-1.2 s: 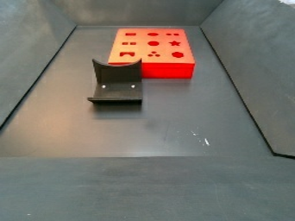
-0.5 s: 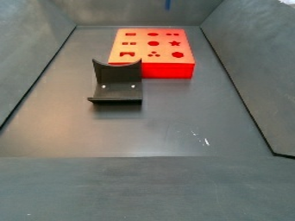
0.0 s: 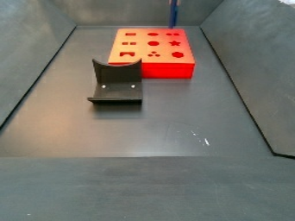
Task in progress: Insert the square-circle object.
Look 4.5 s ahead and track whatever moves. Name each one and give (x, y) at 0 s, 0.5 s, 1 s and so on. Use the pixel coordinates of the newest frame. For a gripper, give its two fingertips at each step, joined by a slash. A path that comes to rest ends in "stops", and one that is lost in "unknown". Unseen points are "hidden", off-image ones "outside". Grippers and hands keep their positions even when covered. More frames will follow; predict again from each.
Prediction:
blue two-pronged square-circle peg: (173, 11) (174, 10) (174, 10) (173, 11) (174, 13) (174, 15) (175, 17) (175, 22) (175, 26) (176, 31)
robot gripper: (178, 5)/(170, 4) (178, 5)/(171, 4) (178, 6)/(172, 4) (176, 6)/(173, 4) (176, 9)/(173, 7) (176, 11)/(174, 9) (176, 15)/(175, 13) (176, 20)/(175, 17) (176, 24)/(175, 21) (176, 29)/(176, 26)

